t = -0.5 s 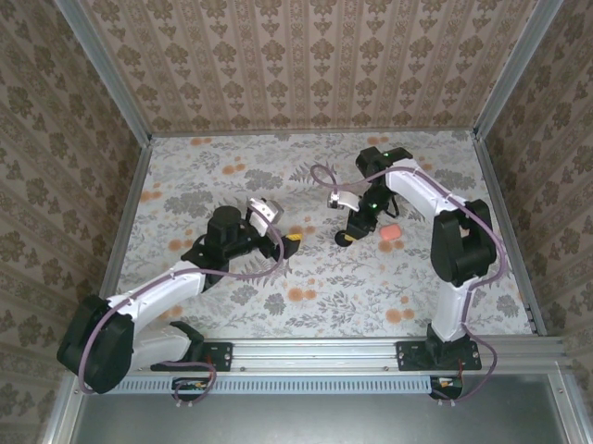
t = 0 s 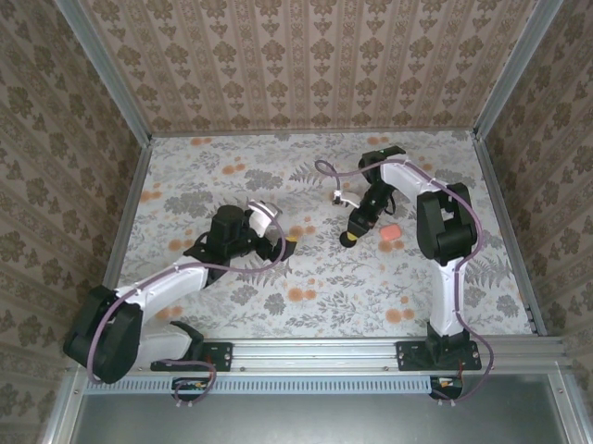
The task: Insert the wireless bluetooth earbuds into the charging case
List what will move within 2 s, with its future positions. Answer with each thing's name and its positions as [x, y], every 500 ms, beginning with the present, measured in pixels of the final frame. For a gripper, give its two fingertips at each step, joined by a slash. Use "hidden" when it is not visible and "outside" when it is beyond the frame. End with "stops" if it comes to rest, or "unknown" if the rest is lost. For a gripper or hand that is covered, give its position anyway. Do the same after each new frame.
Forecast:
robot's left gripper: [272, 218]/[294, 239] [273, 217]/[296, 236] [227, 196]/[257, 206] [171, 222]/[204, 218] [173, 219]/[205, 216]
robot's right gripper: [352, 238]/[353, 235] [359, 240]/[362, 238] [362, 230]/[370, 225] [377, 217]/[402, 207] [385, 217]/[414, 212]

